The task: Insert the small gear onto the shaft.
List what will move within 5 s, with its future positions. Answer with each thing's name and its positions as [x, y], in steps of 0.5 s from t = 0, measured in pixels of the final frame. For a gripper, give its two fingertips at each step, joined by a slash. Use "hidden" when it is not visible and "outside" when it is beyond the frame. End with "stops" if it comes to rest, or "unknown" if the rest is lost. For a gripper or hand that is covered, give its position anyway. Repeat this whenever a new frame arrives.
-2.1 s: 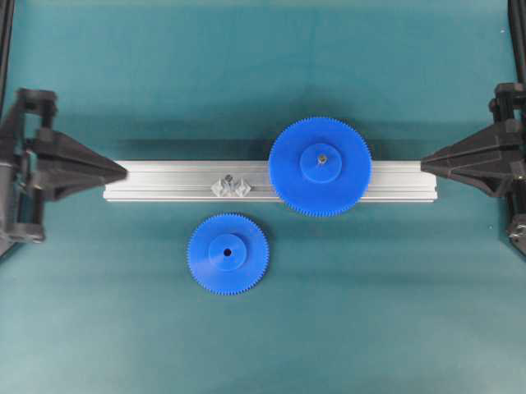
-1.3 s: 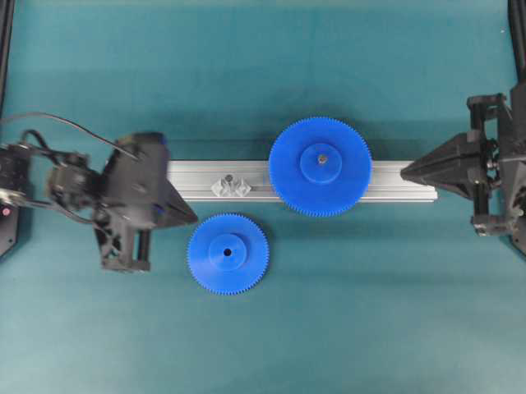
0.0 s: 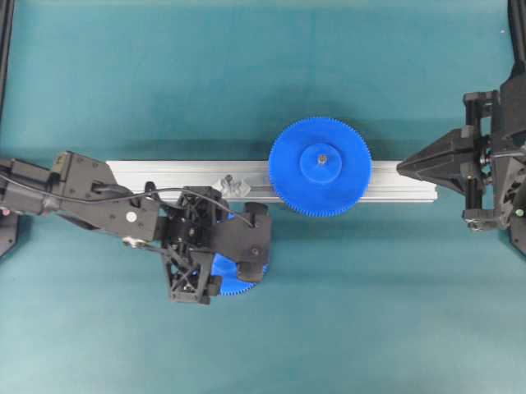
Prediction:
small blue gear: [228, 254] [228, 254] [228, 254] [227, 252] [225, 247] [226, 231] [234, 206] [242, 181] [240, 180] [229, 179] [231, 181]
robot's left gripper: [239, 233]/[231, 285] [242, 228]/[236, 280] [244, 228]/[238, 280] [243, 234]/[239, 275] [240, 227]/[235, 269] [235, 184]/[233, 230] [241, 162]/[238, 206] [248, 155]/[246, 197] [229, 154]/[227, 196] [226, 154]/[224, 196] [237, 152]/[236, 194]
robot's right gripper: [403, 164]/[403, 162] [409, 163]/[409, 160] [412, 164]/[412, 161] [412, 165]/[412, 162] [418, 163]/[418, 161] [423, 160]/[423, 157] [426, 158]/[426, 155] stops

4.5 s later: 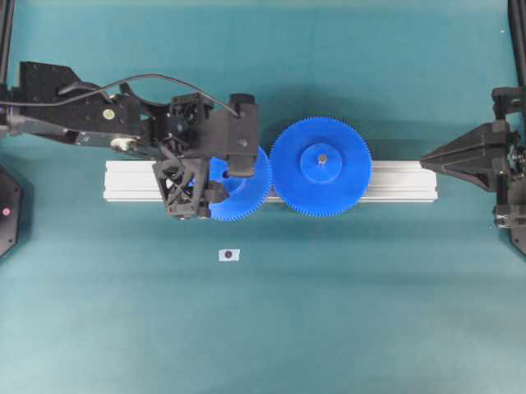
robot's left gripper: [226, 154]/[224, 196] [237, 152]/[236, 194] [241, 146]/[239, 196] [235, 137]/[234, 190] [205, 138]/[201, 197] [168, 139]/[162, 200] [129, 140]/[123, 202] [107, 142]/[102, 203] [91, 144]/[86, 205] [88, 148]/[83, 207] [82, 145]/[77, 205]
robot's right gripper: [426, 157]/[426, 154] [426, 157]/[427, 155] [426, 157]/[426, 154] [428, 157]/[428, 154] [439, 158]/[439, 155] [442, 159]/[442, 156] [445, 162]/[445, 159] [450, 164]/[450, 161] [449, 167]/[449, 164] [454, 171]/[454, 169] [454, 176]/[454, 174]

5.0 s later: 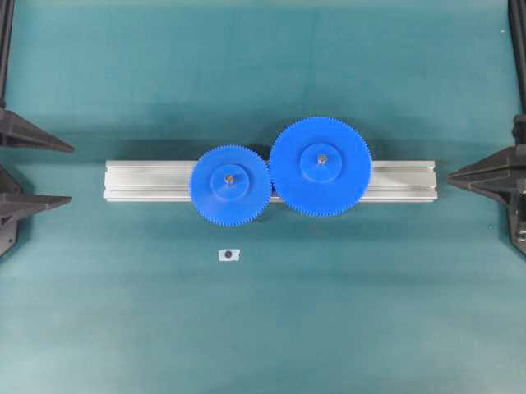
robot's left gripper: [82, 145]/[76, 205] [84, 157]/[79, 213] [87, 166]/[82, 219] [88, 172]/[83, 224] stops

